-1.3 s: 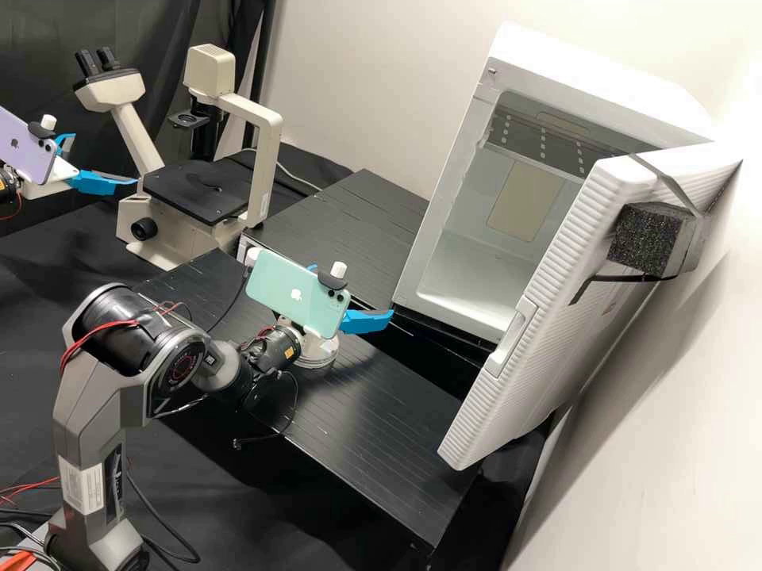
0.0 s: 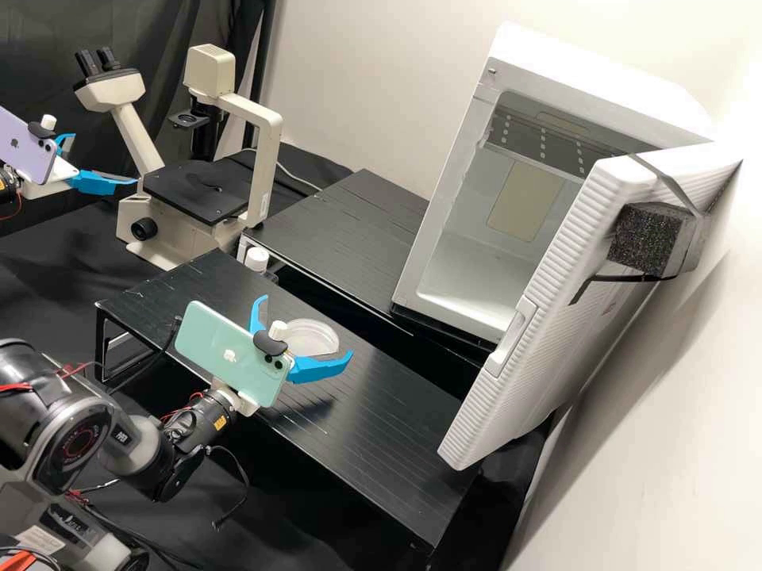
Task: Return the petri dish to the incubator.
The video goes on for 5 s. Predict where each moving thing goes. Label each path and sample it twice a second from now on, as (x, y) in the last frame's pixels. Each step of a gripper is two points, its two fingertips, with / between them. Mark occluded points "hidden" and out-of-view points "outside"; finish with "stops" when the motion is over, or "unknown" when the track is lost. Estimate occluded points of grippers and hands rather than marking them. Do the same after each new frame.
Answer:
clear petri dish: (308, 343) (308, 343) (308, 343) (308, 343) (308, 340) (308, 336) (314, 339) (333, 345) (388, 338) (463, 319) (510, 297)
robot's right gripper: (347, 358)/(264, 302) (331, 359)/(246, 313) (337, 370)/(254, 323) (327, 361)/(271, 329) (329, 365)/(274, 332) (337, 356)/(281, 326) (339, 354)/(283, 326) (366, 363)/(311, 328) (402, 353)/(348, 316) (499, 338)/(448, 297) (538, 321)/(489, 283)

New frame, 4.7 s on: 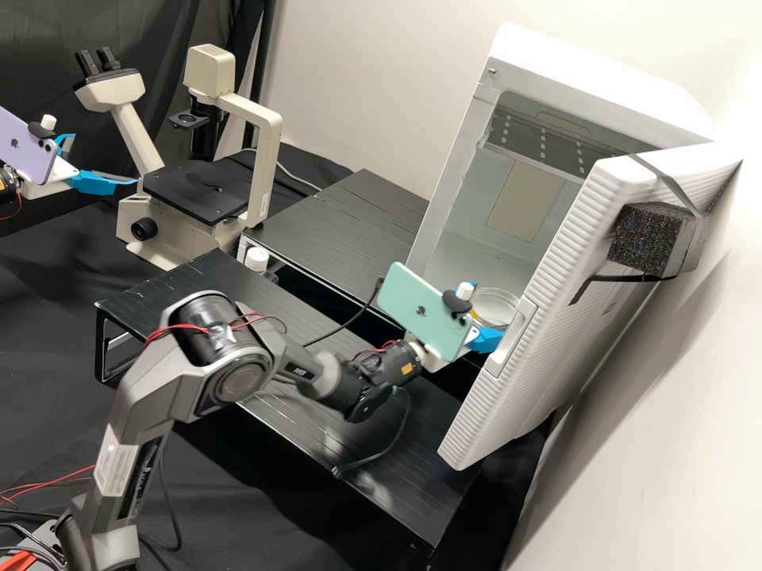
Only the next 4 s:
clear petri dish: (493, 309) (510, 291) (508, 282) (506, 281) (503, 283) stops
robot's right gripper: (525, 329)/(475, 288) (543, 311)/(494, 275) (546, 305)/(499, 270) (544, 305)/(499, 268) (542, 312)/(486, 264) (537, 313)/(473, 259) (535, 314)/(469, 263) (531, 314)/(460, 264) (507, 311)/(430, 245)

